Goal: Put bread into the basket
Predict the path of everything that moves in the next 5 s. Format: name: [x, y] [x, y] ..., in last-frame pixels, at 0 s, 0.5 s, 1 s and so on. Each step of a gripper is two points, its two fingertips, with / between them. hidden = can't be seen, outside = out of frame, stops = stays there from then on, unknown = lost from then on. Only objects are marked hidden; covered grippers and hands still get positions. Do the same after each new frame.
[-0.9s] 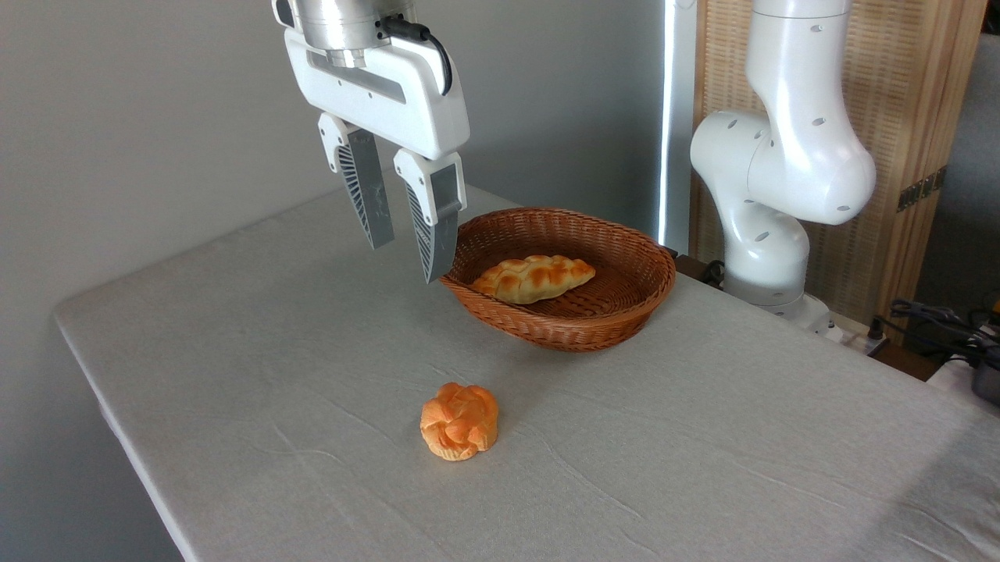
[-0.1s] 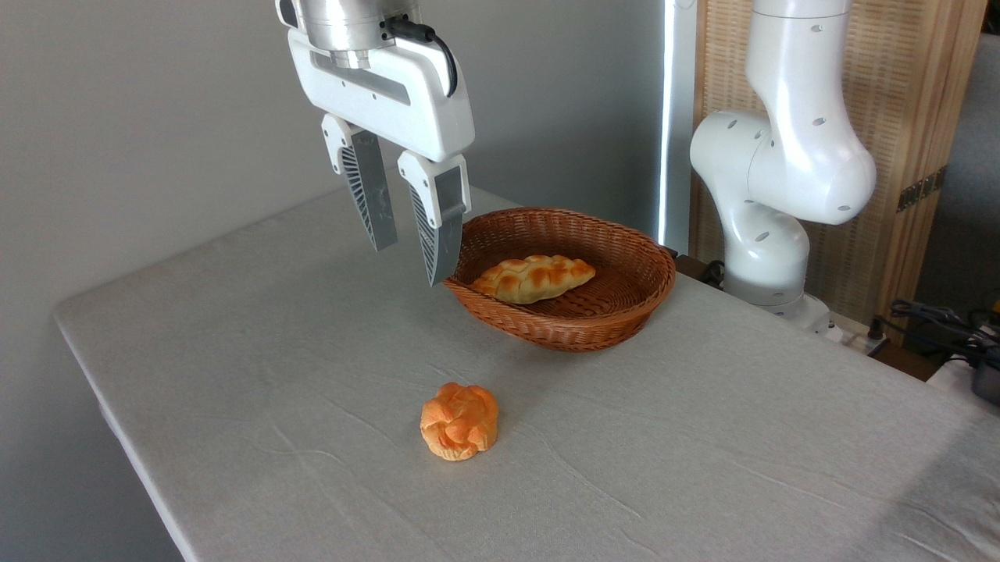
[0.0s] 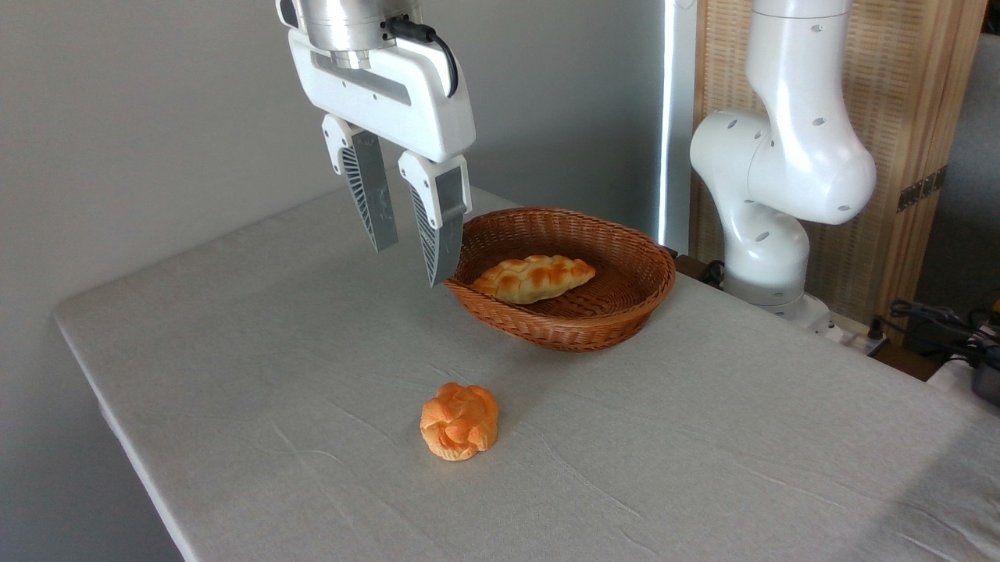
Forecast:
round orange bread roll: [459, 421] [459, 421] [459, 421] [453, 411] [452, 411] [491, 331] [531, 251] [558, 246] [577, 292] stops
white gripper with gray fingers: [387, 248]/[442, 283] [377, 333]/[431, 373] [445, 373]/[502, 412] [436, 398]/[491, 436] [437, 395]/[483, 434] [480, 322]/[517, 349] [523, 249]/[552, 265] [547, 233]/[562, 245] [558, 254]/[556, 269] [481, 253]/[499, 276] [405, 251]/[442, 283]

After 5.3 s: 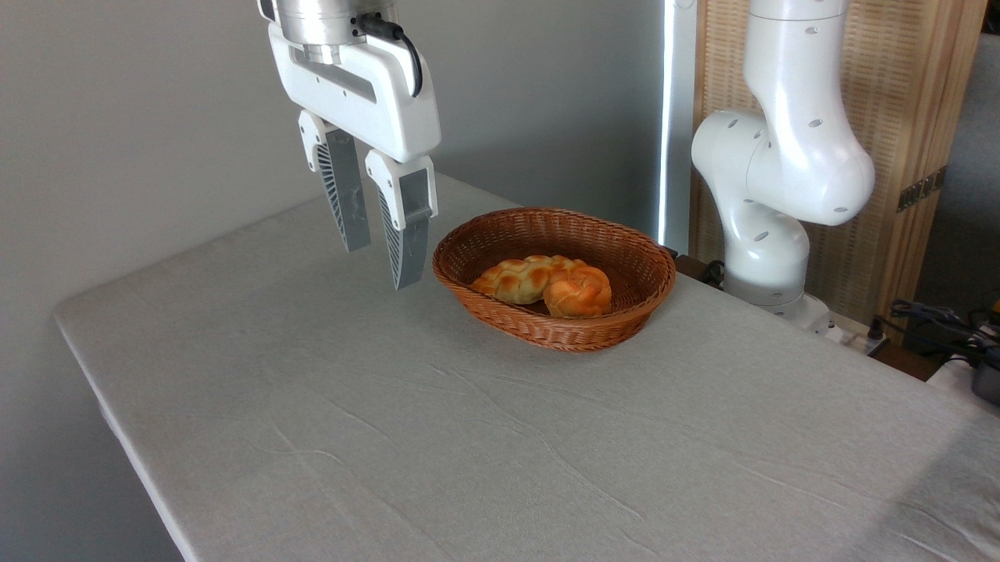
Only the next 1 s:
white gripper with gray fingers: [359, 250]/[408, 287] [377, 253]/[425, 288] [387, 254]/[436, 289]

